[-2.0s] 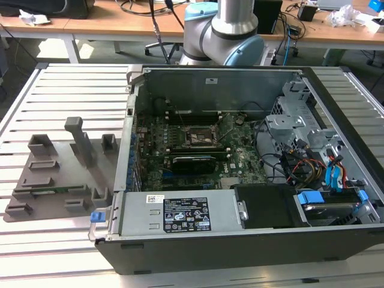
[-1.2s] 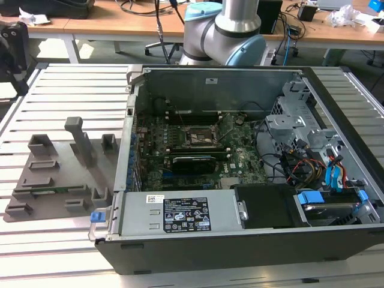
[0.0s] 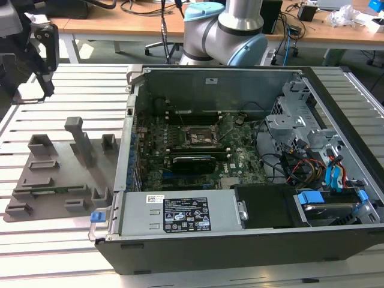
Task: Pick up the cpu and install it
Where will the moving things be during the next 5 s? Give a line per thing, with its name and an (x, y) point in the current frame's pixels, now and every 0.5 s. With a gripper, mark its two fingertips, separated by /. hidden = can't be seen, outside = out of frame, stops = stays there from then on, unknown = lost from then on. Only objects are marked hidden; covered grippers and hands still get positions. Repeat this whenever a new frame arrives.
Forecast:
silver CPU: (29, 92) (41, 92) (59, 93) (73, 93) (89, 93) (103, 93) (114, 93) (127, 92) (142, 91) (156, 90) (168, 90)
gripper: (57, 111)/(28, 114) (69, 111)/(41, 114) (83, 111)/(55, 113) (97, 110)/(70, 113) (111, 110)/(84, 112) (124, 110)/(97, 112) (134, 109)/(108, 112) (147, 109)/(121, 111) (161, 107)/(136, 109) (171, 104)/(147, 107) (181, 103)/(159, 105)

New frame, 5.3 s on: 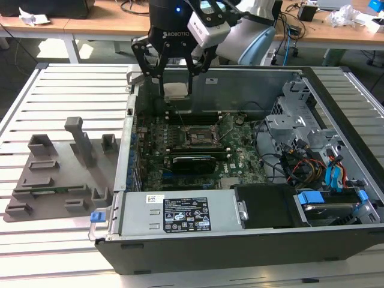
silver CPU: (176, 91) (183, 89) (188, 87) (190, 89) (190, 92) (192, 96) (192, 99) (193, 100) (193, 102) (193, 106) (196, 108)
gripper: (188, 104)/(166, 106) (195, 103)/(173, 105) (198, 98)/(177, 100) (198, 100)/(178, 102) (199, 104)/(179, 106) (200, 106)/(180, 108) (200, 108)/(181, 110) (201, 110)/(181, 111) (201, 111)/(181, 113) (201, 115)/(182, 117) (205, 117)/(186, 119)

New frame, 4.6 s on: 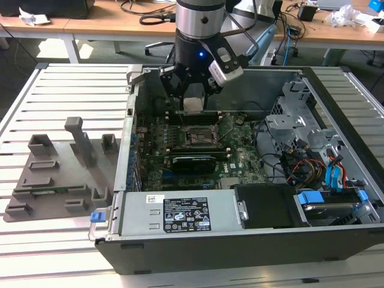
silver CPU: (193, 106) (196, 108) (200, 109) stops
gripper: (201, 115)/(182, 117) (206, 117)/(188, 119) (208, 118)/(189, 120) (208, 118)/(189, 120) (208, 118)/(189, 120) (208, 118)/(189, 120) (208, 118)/(189, 119) stops

